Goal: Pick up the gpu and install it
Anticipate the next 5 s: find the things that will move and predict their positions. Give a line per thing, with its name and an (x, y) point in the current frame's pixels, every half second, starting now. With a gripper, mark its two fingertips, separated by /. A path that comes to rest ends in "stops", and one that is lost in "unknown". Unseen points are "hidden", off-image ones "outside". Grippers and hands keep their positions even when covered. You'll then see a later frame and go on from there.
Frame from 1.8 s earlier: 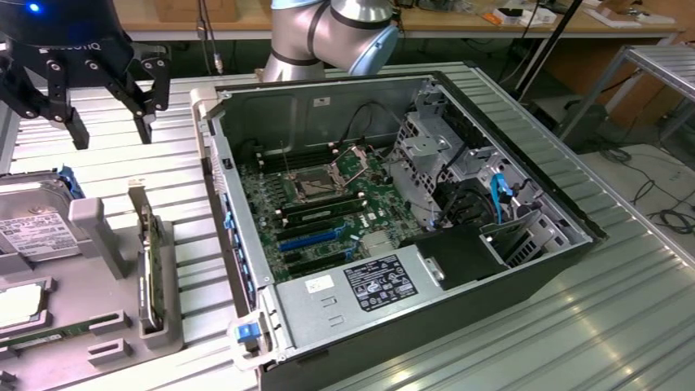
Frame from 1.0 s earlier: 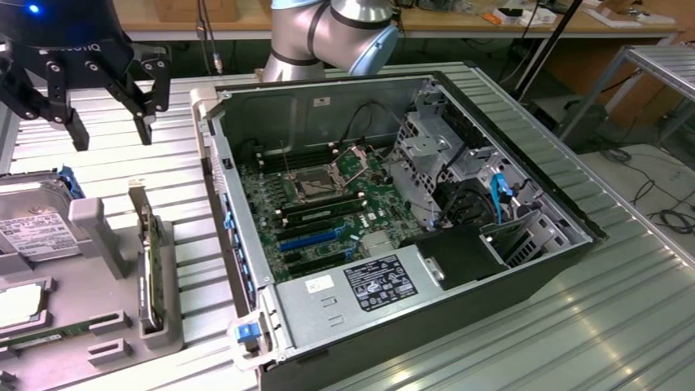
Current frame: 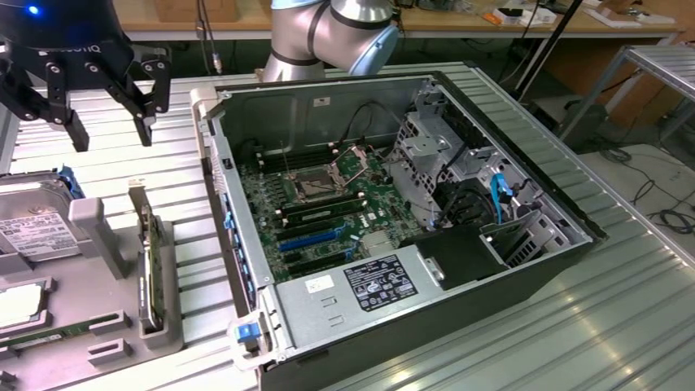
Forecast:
gripper: (143, 139)/(85, 144) (143, 140)/(85, 145) (144, 141)/(85, 146) (144, 141)/(85, 146) (144, 142)/(85, 147) (144, 143)/(85, 148) (144, 145)/(85, 150) (144, 149)/(85, 154) (145, 151)/(85, 157) (145, 154)/(85, 160) (145, 157)/(85, 163)

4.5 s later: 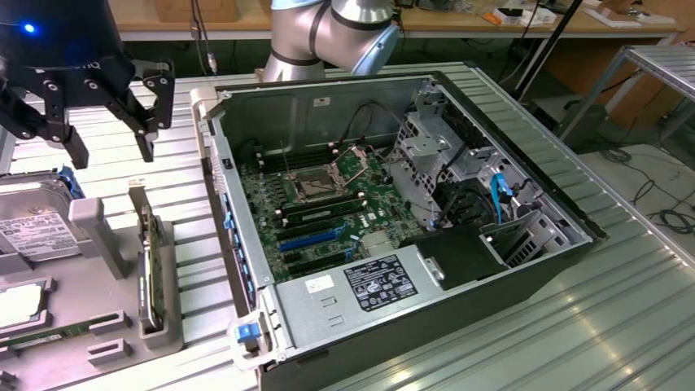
gripper: (145, 154)/(85, 160) (145, 157)/(85, 163) (146, 164)/(84, 170) (147, 172)/(84, 179) (148, 179)/(84, 186) (148, 185)/(84, 193) (149, 190)/(84, 198) stops

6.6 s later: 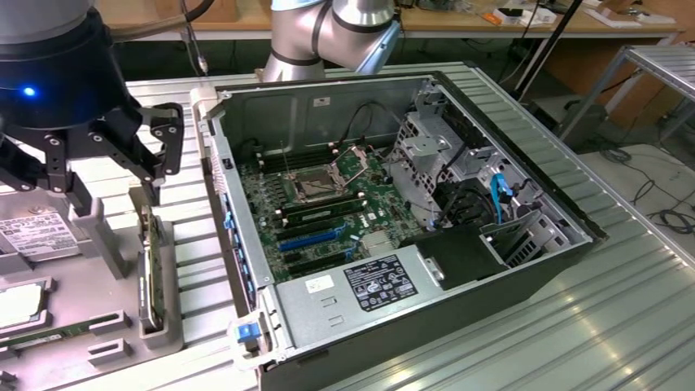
gripper: (152, 198)/(88, 206) (152, 199)/(89, 208) (153, 201)/(90, 209) (153, 202)/(91, 211) (154, 204)/(92, 212) (154, 205)/(93, 214) (155, 207)/(93, 215) (155, 207)/(93, 215) (156, 209)/(95, 218) (156, 212)/(96, 221) (157, 214)/(98, 223)

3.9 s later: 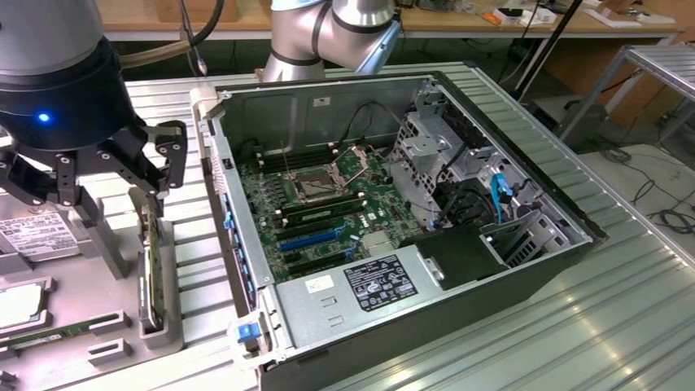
gripper: (155, 208)/(94, 217) (156, 211)/(96, 220) (157, 214)/(97, 222) (158, 216)/(99, 225) (159, 219)/(101, 228) (160, 221)/(101, 230) (160, 223)/(103, 232) (161, 225)/(104, 234) stops

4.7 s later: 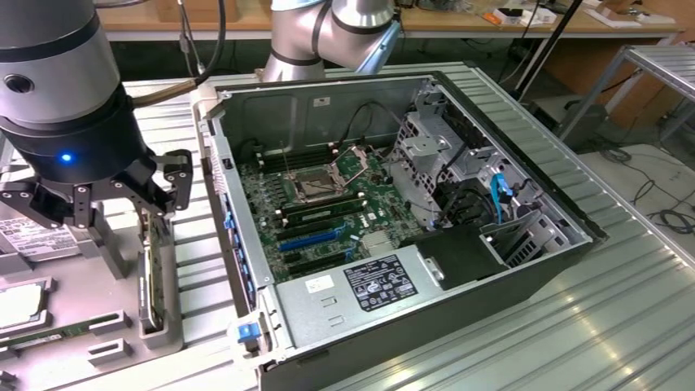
gripper: (162, 228)/(106, 237) (163, 230)/(106, 239) (163, 231)/(107, 240) (164, 233)/(109, 242) (165, 236)/(110, 245) (165, 238)/(111, 247) (166, 240)/(113, 249) (167, 242)/(114, 251) (168, 246)/(116, 255) (170, 251)/(118, 260) (171, 255)/(120, 264)

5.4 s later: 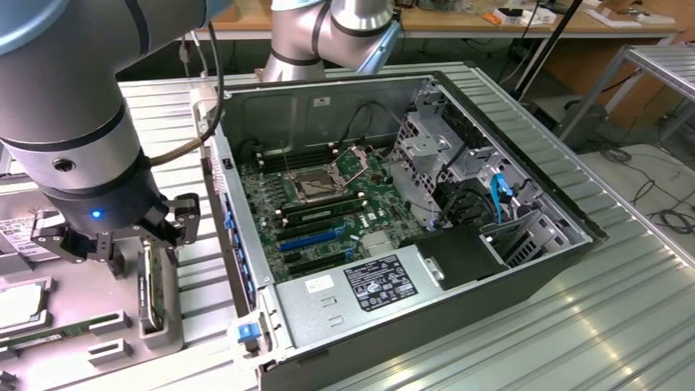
gripper: (172, 258)/(122, 267) (172, 263)/(122, 272) (168, 268)/(119, 277) (167, 270)/(118, 280) (167, 273)/(119, 282) (167, 273)/(119, 282) (161, 275)/(126, 281) (158, 276)/(131, 281) (159, 275)/(132, 280) stops

